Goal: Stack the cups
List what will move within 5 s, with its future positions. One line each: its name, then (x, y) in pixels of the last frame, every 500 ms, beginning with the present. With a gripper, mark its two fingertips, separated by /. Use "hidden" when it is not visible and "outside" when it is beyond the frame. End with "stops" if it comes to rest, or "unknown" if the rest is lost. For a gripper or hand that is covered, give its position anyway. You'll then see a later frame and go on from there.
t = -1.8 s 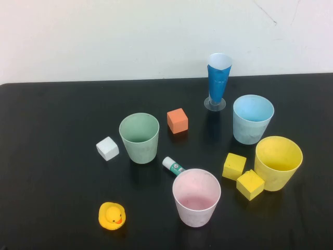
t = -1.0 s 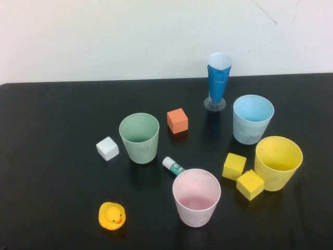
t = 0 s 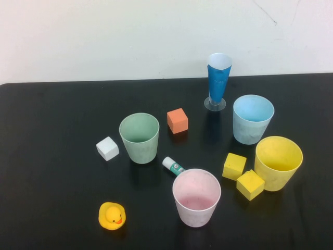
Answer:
green cup: (139, 137) (139, 137) (139, 137) (139, 137) (139, 137) (140, 138) (142, 139) (181, 139) (201, 158) (200, 173) (198, 181)
robot's left gripper: outside outside outside (45, 190)/(45, 190) (106, 136)/(106, 136) (115, 112)/(135, 118) (131, 128)/(133, 129) (172, 120)/(173, 120) (191, 137)/(191, 137) (187, 140)/(197, 150) (182, 92)/(185, 95)

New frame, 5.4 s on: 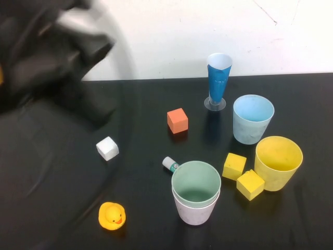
light blue cup: (252, 119) (252, 119) (251, 118) (250, 118) (285, 102) (298, 125) (283, 144) (280, 155) (264, 139) (215, 134) (203, 163)
yellow cup: (277, 162) (277, 162) (277, 162) (277, 162) (277, 162) (277, 162) (277, 164) (276, 163) (257, 146) (209, 142) (200, 170)
yellow cube: (250, 185) (250, 185) (250, 185) (250, 185) (250, 185) (250, 185) (250, 187) (247, 190) (242, 189) stops
robot's left gripper: (103, 48)/(103, 48) (40, 182)/(40, 183) (55, 206)/(55, 206) (59, 206)/(59, 206) stops
robot's right gripper: outside (295, 103)/(295, 103) (254, 96)/(265, 82) (249, 110)/(251, 109) (292, 56)/(293, 54) (295, 122)/(296, 121) (280, 144)/(282, 141) (267, 162)/(273, 154) (255, 125)/(257, 122) (195, 134)/(195, 130) (194, 154)/(195, 148)

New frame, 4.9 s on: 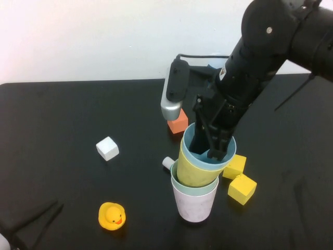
light blue cup: (206, 152) (197, 177) stops
yellow cup: (202, 159) (197, 183) stops
robot's left gripper: (59, 206)/(60, 206) (59, 206)/(60, 206) (60, 206)/(60, 207) (63, 204)/(63, 204) (66, 201)/(66, 201) (66, 201)/(66, 201) (65, 201)/(65, 201) outside outside outside outside
robot's right gripper: (194, 151)/(194, 146) (190, 149)/(194, 134) (209, 48)/(214, 31) outside outside outside outside stops

